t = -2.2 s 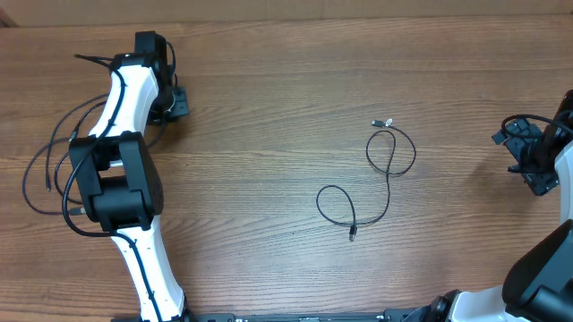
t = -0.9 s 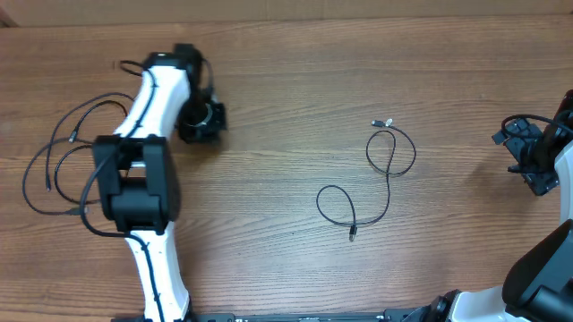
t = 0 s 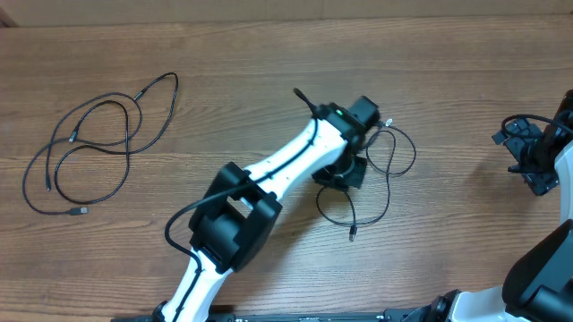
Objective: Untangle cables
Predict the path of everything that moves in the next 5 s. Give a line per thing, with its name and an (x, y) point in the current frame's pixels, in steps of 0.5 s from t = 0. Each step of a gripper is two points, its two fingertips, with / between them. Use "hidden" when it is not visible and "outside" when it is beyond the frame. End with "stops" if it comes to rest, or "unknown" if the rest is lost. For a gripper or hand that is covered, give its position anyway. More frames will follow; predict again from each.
thin short black USB cable: (372, 180) (372, 180) (373, 180) (375, 179) (374, 175) (363, 159) (352, 144) (337, 141) (316, 158) (295, 175) (285, 184)
robot's left gripper: (344, 189)/(345, 189) (347, 203)/(356, 205) (352, 208)/(366, 211) (355, 213)/(360, 213) (355, 209)/(355, 209) (342, 201)/(342, 201) (319, 180)/(319, 180) (292, 114)/(292, 114) (266, 114)/(274, 115) (278, 134)/(297, 137) (272, 161)/(290, 164)

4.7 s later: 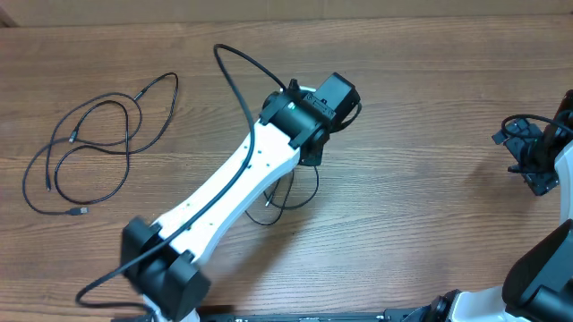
thin short black USB cable: (286, 182) (284, 185) (283, 185) (282, 184) (282, 182) (282, 182) (282, 182) (284, 183) (285, 180) (264, 156) (145, 109)
robot's left gripper: (274, 146)/(294, 149) (271, 168)/(289, 172) (279, 182)/(283, 183) (272, 171)/(272, 171) (296, 177)/(296, 177) (289, 179)/(305, 180) (293, 179)/(313, 181) (284, 174)/(305, 177) (297, 180)/(297, 180) (286, 121)/(286, 121) (153, 46)/(154, 46)

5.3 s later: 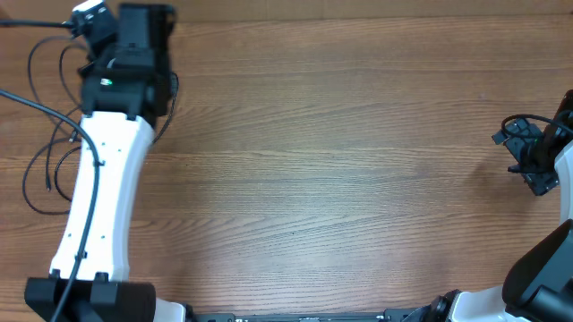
thin short black USB cable: (74, 80) (104, 143) (106, 167) stops
robot's left gripper: (93, 71)/(93, 71) (93, 125)/(107, 115) (145, 145)/(176, 126) (180, 149)/(211, 135) (222, 157)/(260, 150) (226, 150)/(263, 144) (228, 143)/(265, 137) stops

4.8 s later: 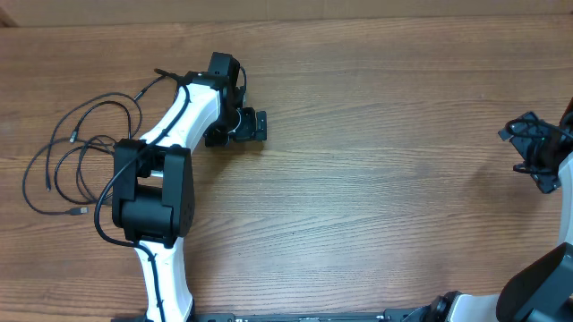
robot's left gripper: (228, 143)/(265, 138) (229, 142)/(267, 137) (222, 111)/(263, 106) (190, 118)/(238, 114) (187, 144)/(233, 142) (181, 152)/(226, 150) (166, 165)/(210, 161) (166, 187)/(208, 182) (158, 191)/(201, 187) stops

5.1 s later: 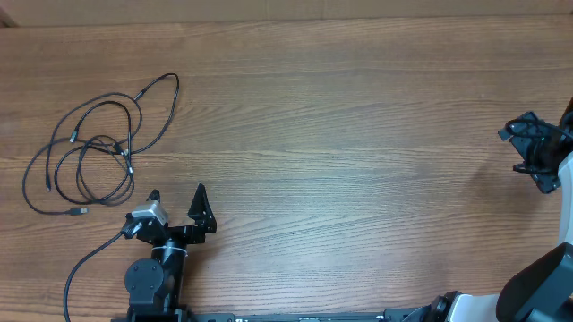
robot's right gripper: (508, 135)/(538, 172) (508, 135)/(538, 172) (534, 120)/(565, 161) (484, 104)/(526, 134) (449, 118)/(496, 138) (440, 125)/(487, 146) (445, 170)/(491, 187) (433, 204)/(476, 218) (426, 218)/(466, 230) (420, 221)/(459, 234) (417, 213)/(455, 226)

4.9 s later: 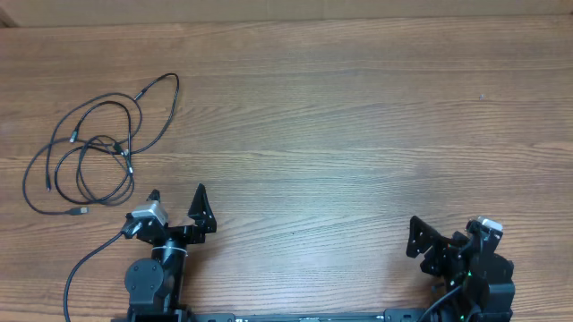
robot's right gripper: (415, 219)/(454, 233) (436, 172)/(476, 175) (431, 170)/(469, 172) (419, 176)/(455, 181) (419, 176)/(455, 181) (419, 176)/(455, 181) (419, 176)/(455, 181) (419, 176)/(455, 181) (419, 176)/(455, 181) (410, 181)/(458, 177) (408, 183)/(458, 176)

